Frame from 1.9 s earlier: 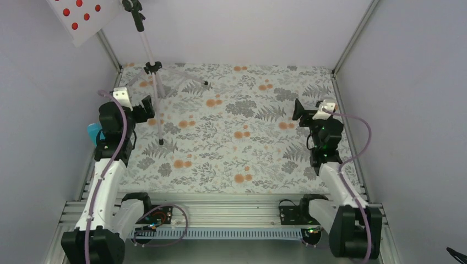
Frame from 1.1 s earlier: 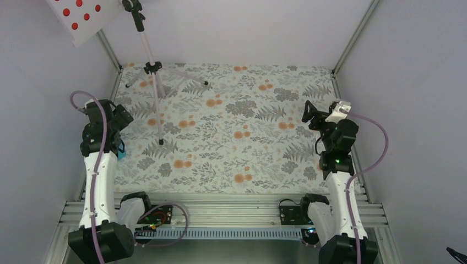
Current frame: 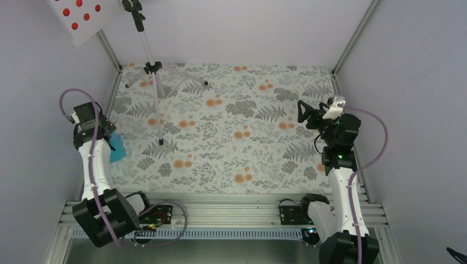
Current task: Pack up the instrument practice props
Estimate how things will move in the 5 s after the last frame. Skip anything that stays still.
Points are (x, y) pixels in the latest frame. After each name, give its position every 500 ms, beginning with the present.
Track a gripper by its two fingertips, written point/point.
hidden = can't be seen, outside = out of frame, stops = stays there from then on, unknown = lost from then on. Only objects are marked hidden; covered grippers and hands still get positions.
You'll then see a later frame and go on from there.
blue metronome: (112, 147) (112, 147) (115, 145) (126, 139) (137, 132) (154, 127) (200, 130) (219, 147) (225, 154) stops
robot's left gripper: (85, 138)/(101, 125) (86, 135)/(102, 123) (91, 130)/(102, 123) (118, 120)/(131, 116) (118, 116)/(131, 112) (134, 105)/(147, 105) (191, 106)/(203, 110) (218, 125)/(227, 132) (223, 134)/(232, 142) (225, 135)/(236, 148) (208, 132)/(229, 144)
robot's right gripper: (300, 101)/(320, 103) (298, 102)/(318, 103) (294, 103)/(312, 104) (297, 97)/(315, 101) (301, 68)/(317, 78) (301, 57)/(318, 65) (299, 58)/(316, 67) (288, 75)/(306, 80) (270, 103)/(286, 103) (263, 136)/(274, 137) (255, 147)/(261, 147)

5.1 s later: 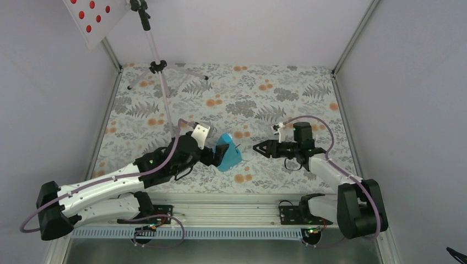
blue metronome: (228, 153) (226, 155) (225, 154) (225, 153) (225, 152) (223, 154) (219, 155) (219, 156) (214, 156) stops
robot's left gripper: (207, 134)/(228, 145) (210, 130)/(233, 137) (192, 139)/(214, 138) (228, 154)/(254, 160) (217, 156)/(244, 159) (190, 121)/(215, 119) (192, 116)/(214, 117) (209, 132)/(231, 139) (206, 127)/(229, 133) (200, 130)/(222, 137) (199, 139)/(217, 146)
robot's right gripper: (253, 148)/(259, 147) (242, 153)/(246, 152) (235, 167)/(237, 165) (235, 163)/(238, 156) (241, 160)/(249, 158) (232, 151)/(236, 150) (232, 166)/(234, 164) (240, 157)/(245, 155) (229, 162)/(232, 160) (224, 166)/(227, 164) (236, 164)/(244, 156)

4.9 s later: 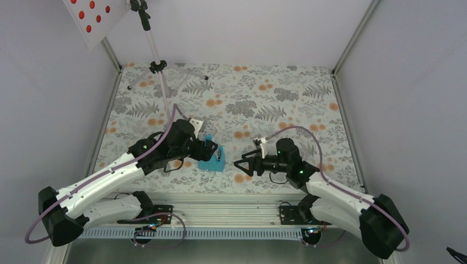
blue metronome: (212, 155) (212, 155) (219, 156) (226, 157) (233, 158) (232, 160) (231, 161) (229, 163) (227, 164) stops
robot's left gripper: (199, 140)/(217, 146) (201, 138)/(218, 146) (203, 139)/(213, 146) (215, 138)/(221, 145) (228, 135)/(237, 155) (194, 101)/(214, 117) (181, 101)/(203, 113) (183, 102)/(204, 113) (183, 98)/(204, 112) (175, 99)/(199, 111) (174, 99)/(198, 111)
robot's right gripper: (234, 164)/(242, 157) (239, 162)/(251, 155) (239, 154)/(253, 147) (241, 157)/(253, 147) (241, 166)/(251, 154) (250, 160)/(261, 158) (252, 156)/(259, 156) (240, 164)/(245, 162) (234, 173)/(239, 170) (244, 166)/(252, 151) (234, 161)/(242, 141)

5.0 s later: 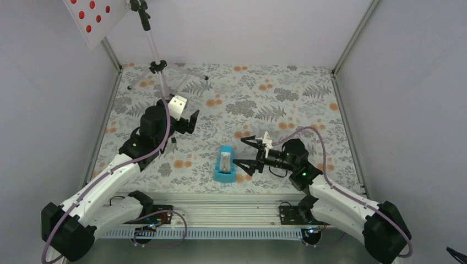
robot's right gripper: (233, 161)/(241, 140) (226, 165)/(233, 144) (224, 163)/(232, 142) (223, 162)/(232, 141) (225, 162)/(234, 143) (226, 161)/(234, 146) (228, 162)/(235, 148) (228, 162)/(235, 150) (227, 160)/(233, 148) (226, 158)/(232, 147) (224, 156)/(232, 145)

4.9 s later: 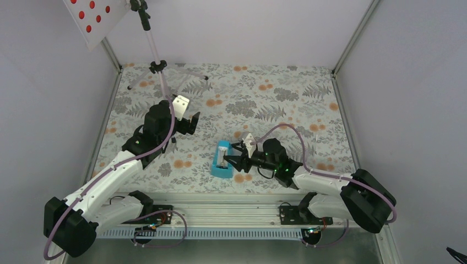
robot's left gripper: (176, 101)/(199, 113) (176, 101)/(199, 113) (170, 99)/(195, 109) (187, 117)/(207, 126) (210, 146)/(228, 160) (206, 149)/(227, 162) (208, 149)/(225, 160) (211, 147)/(226, 156) (214, 147)/(225, 154) (216, 148)/(223, 153) (210, 147)/(230, 158)
robot's right gripper: (224, 157)/(232, 146) (222, 157)/(234, 143) (230, 154)/(244, 137) (251, 137)/(270, 132) (256, 137)/(276, 135) (258, 139)/(277, 137) stops

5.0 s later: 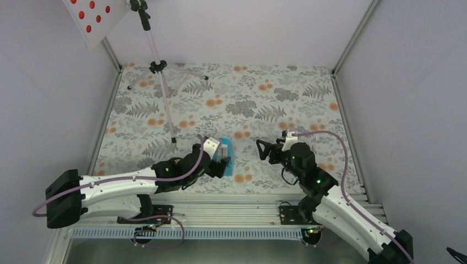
blue metronome: (223, 158) (223, 157) (227, 154) (237, 149) (241, 147) stops
robot's left gripper: (210, 146)/(230, 158) (206, 163)/(223, 172) (213, 163)/(225, 170) (231, 151)/(243, 158) (200, 130)/(221, 137) (177, 99)/(200, 105) (172, 94)/(195, 102) stops
robot's right gripper: (257, 141)/(276, 140) (256, 141)/(274, 141) (258, 141)/(276, 143) (271, 138)/(291, 144) (304, 130)/(321, 144) (314, 133)/(328, 149) (304, 134)/(318, 148) (285, 138)/(301, 148) (287, 138)/(303, 150) (282, 135)/(299, 145) (279, 135)/(294, 141)

